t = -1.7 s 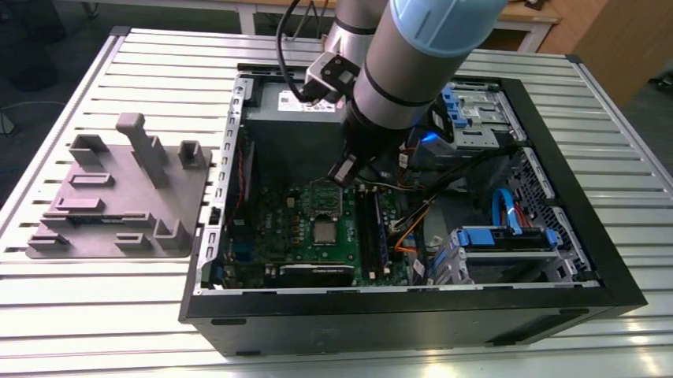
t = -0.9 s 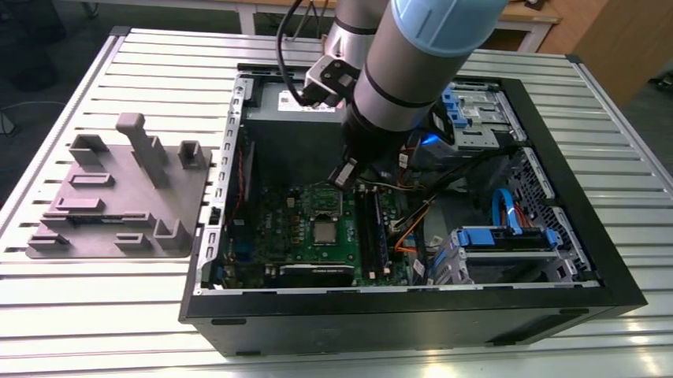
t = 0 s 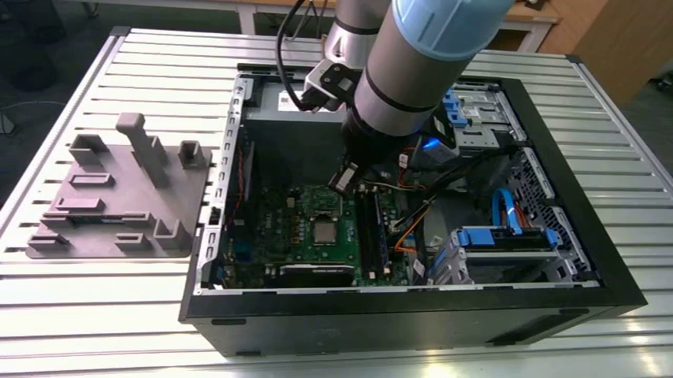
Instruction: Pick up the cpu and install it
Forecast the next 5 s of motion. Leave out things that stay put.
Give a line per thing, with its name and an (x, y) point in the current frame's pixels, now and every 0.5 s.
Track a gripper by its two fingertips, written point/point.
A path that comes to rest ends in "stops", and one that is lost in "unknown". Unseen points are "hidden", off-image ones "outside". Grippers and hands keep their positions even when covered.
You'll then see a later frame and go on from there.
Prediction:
metal CPU socket load plate: (323, 200) (323, 201) (323, 202) (323, 205) (323, 208) (324, 226) (325, 233) stops
gripper: (350, 188)/(350, 188) (350, 190)/(350, 190) (351, 192)/(351, 192) (351, 194)/(351, 195) (351, 198)/(351, 198) (351, 201)/(351, 201) (352, 204)/(352, 204) (348, 206)/(348, 206) stops

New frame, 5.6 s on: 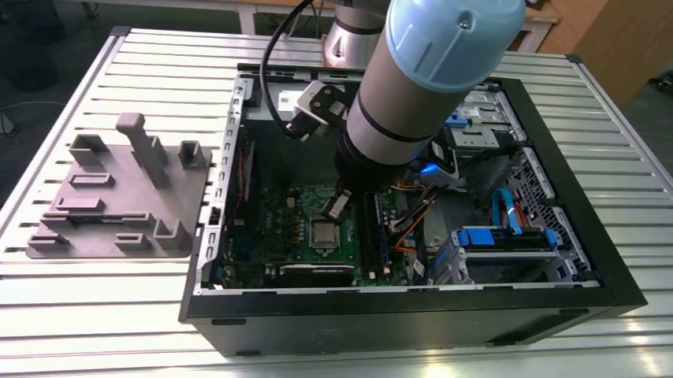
gripper: (345, 210)/(345, 210) (353, 209)/(353, 209) (359, 206)/(358, 206) (362, 197)/(362, 197) (363, 192)/(363, 192) (364, 191)/(363, 191) (363, 187)/(363, 187) (363, 186)/(363, 187) (360, 187)/(360, 187) stops

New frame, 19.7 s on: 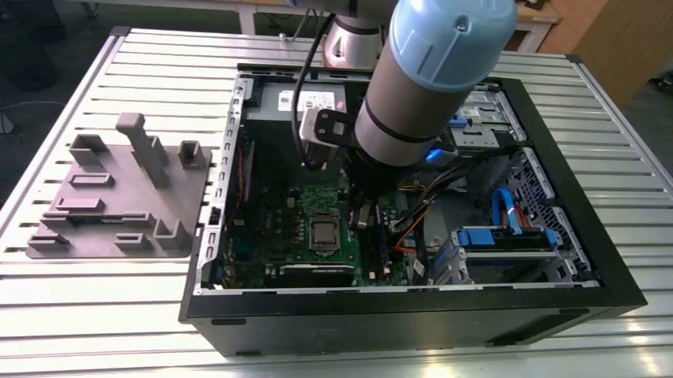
gripper: (355, 217)/(355, 217) (353, 218)/(353, 218) (352, 218)/(352, 219) (352, 218)/(352, 219) (352, 218)/(352, 219) (352, 218)/(352, 219) (352, 219)/(352, 219) (350, 221)/(350, 221) (351, 223)/(351, 223) (351, 227)/(351, 227) (351, 232)/(351, 232)

